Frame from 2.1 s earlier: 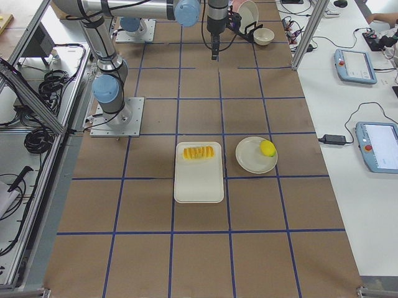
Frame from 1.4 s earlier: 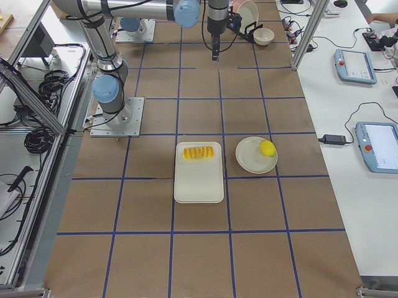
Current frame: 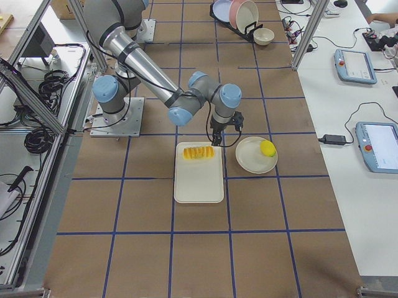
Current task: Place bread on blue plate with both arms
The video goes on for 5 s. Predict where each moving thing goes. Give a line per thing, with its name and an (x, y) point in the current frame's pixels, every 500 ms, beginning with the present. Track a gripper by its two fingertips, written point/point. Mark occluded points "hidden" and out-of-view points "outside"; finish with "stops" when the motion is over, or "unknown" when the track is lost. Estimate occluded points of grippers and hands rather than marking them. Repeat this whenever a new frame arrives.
ridged yellow bread: (198, 152) (198, 152) (198, 152) (198, 152) (198, 152) (201, 149) (204, 146) (209, 140) (220, 106) (217, 72) (212, 42)
left gripper: (216, 146)/(216, 141) (213, 152)/(213, 146) (210, 157)/(211, 151) (207, 158)/(208, 152) (205, 160)/(206, 153) (209, 155)/(209, 149) (212, 151)/(213, 145) (217, 143)/(218, 138) (228, 106)/(228, 101) (223, 73)/(224, 68) (217, 44)/(217, 39)

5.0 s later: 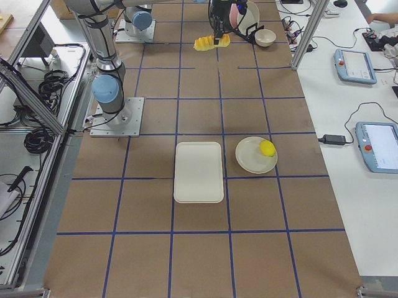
ridged yellow bread: (212, 42) (211, 43) (210, 43) (210, 43) (212, 43) (215, 45) (219, 45) (222, 47) (222, 56) (220, 58) (218, 59)
blue plate: hidden hidden hidden (224, 30) (222, 39) (219, 53) (216, 63) stops
left gripper: (217, 44)/(217, 39) (216, 44)/(216, 39) (215, 45)/(215, 40) (215, 45)/(215, 40) (217, 45)/(217, 40) (220, 46)/(220, 41) (223, 47)/(223, 42) (225, 49)/(225, 44) (226, 57)/(226, 53) (225, 59)/(224, 55) (224, 62)/(224, 56)

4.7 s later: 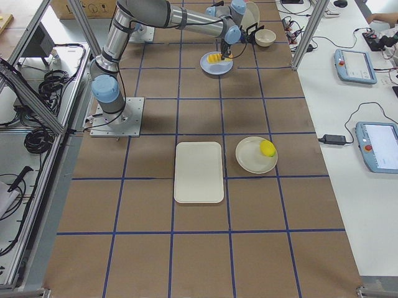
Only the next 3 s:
left gripper: (224, 60)/(223, 56) (224, 63)/(225, 56) (231, 61)/(232, 55) (239, 59)/(240, 54) (238, 57)/(240, 52) (232, 55)/(234, 50) (226, 52)/(227, 47)

